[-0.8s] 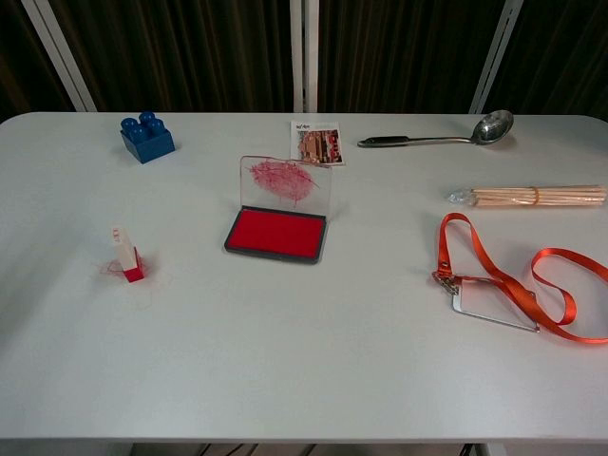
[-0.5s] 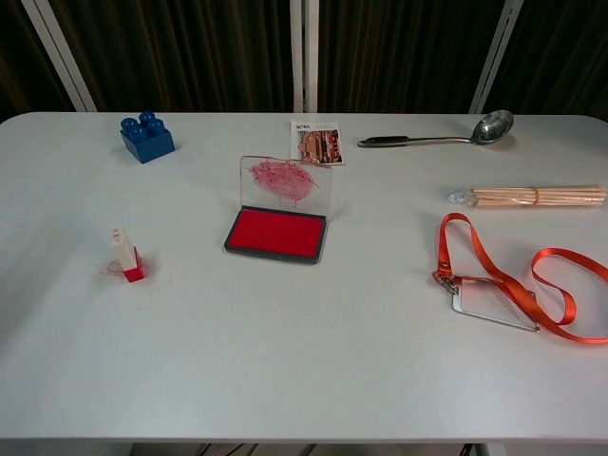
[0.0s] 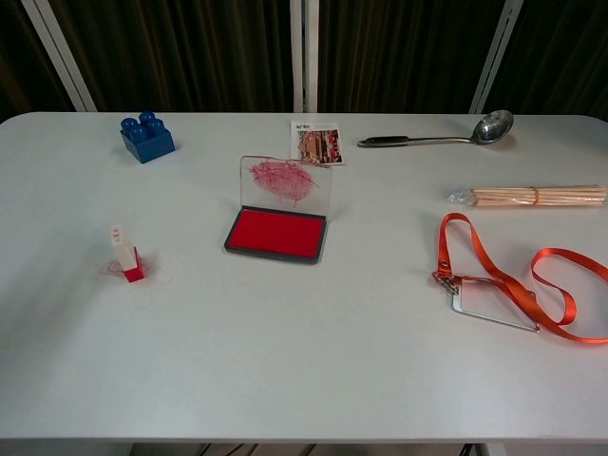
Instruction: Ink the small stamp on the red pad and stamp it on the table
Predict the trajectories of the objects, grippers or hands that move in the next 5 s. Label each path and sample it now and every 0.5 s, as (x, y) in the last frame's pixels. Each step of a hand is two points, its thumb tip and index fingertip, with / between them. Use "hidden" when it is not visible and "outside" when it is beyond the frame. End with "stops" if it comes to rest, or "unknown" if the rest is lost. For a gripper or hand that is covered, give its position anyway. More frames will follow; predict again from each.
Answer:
small white and red stamp: (127, 255) (127, 255) (127, 255) (127, 255) (126, 255) (125, 255) (123, 255) (124, 237) (189, 203) (258, 200) (275, 207)
robot hand: outside (4, 241)/(84, 147) (70, 269)/(136, 206) (105, 269)/(140, 237) (111, 266)/(136, 243) (117, 263)/(133, 247) (120, 262)/(125, 248) (123, 245)/(124, 230) (188, 211)/(193, 196) (260, 206)/(267, 191) (277, 212)/(283, 198)

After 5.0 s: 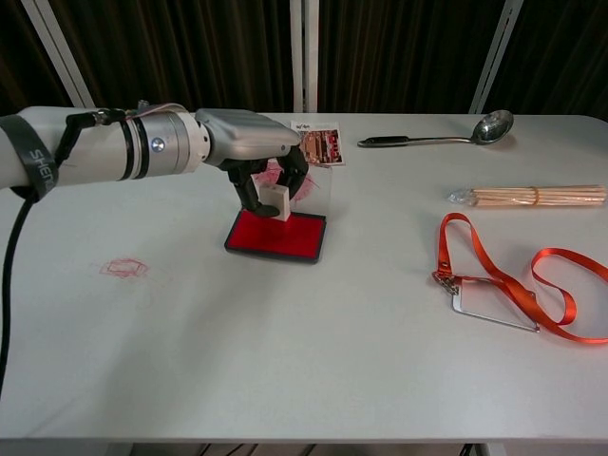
small white and red stamp: (275, 207) (276, 217) (276, 217) (245, 198) (149, 219) (104, 247) (111, 251) (115, 250) (120, 244) (118, 246) (114, 250)
robot hand: (277, 212)/(283, 198) (281, 222)/(286, 207) (279, 224)/(285, 208) (247, 205)/(253, 189) (151, 226)/(156, 210) (106, 252)/(109, 236) (112, 256)/(116, 240) (113, 256)/(123, 241) (108, 250)/(137, 234) (101, 252)/(134, 232) (91, 248)/(124, 227)

